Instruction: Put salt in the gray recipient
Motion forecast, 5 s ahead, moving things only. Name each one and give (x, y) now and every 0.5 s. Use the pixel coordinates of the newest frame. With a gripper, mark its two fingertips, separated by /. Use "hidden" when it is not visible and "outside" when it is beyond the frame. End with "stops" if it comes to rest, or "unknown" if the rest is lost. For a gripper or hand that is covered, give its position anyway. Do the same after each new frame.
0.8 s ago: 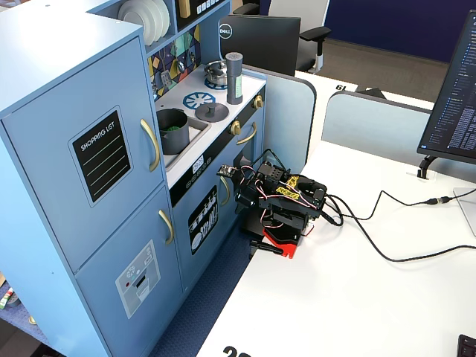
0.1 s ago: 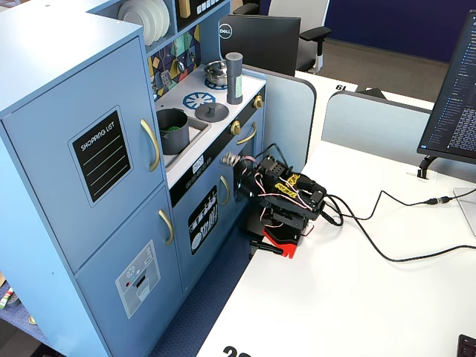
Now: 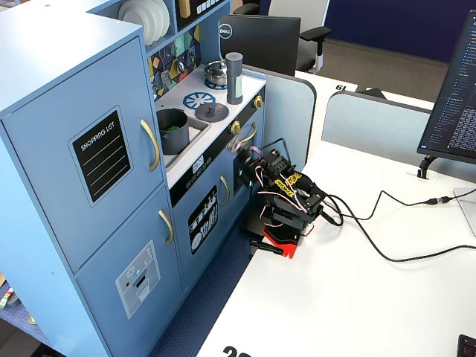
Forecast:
gray salt shaker: (234, 79) (234, 79) (234, 79) (234, 79) (233, 78) (229, 72) (213, 74) (178, 89) (163, 91) (158, 95) (158, 99)
black robot gripper: (238, 186)/(242, 187) (242, 113)/(251, 114) (223, 91)/(245, 91) (219, 85)/(242, 84) (216, 78)/(239, 78) (214, 71)/(236, 71) (201, 69)/(217, 76) (170, 77)/(176, 96) (160, 76)/(157, 102) (155, 82)/(153, 105) (155, 87)/(152, 110)

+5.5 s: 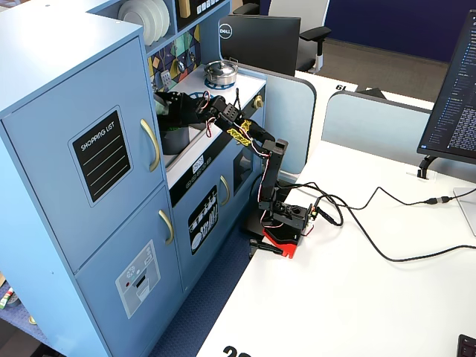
gray salt shaker: (158, 103) (159, 97) (164, 88) (204, 73) (230, 68) (233, 74) (233, 77) stops
black robot gripper: (155, 92)/(152, 115) (153, 84)/(154, 108) (154, 73)/(161, 97) (192, 66)/(207, 76) (217, 65)/(237, 66) (221, 72)/(239, 72) (221, 74)/(240, 75) (220, 82)/(242, 81) (228, 109)/(244, 111) (231, 172)/(241, 174) (233, 210)/(238, 211)

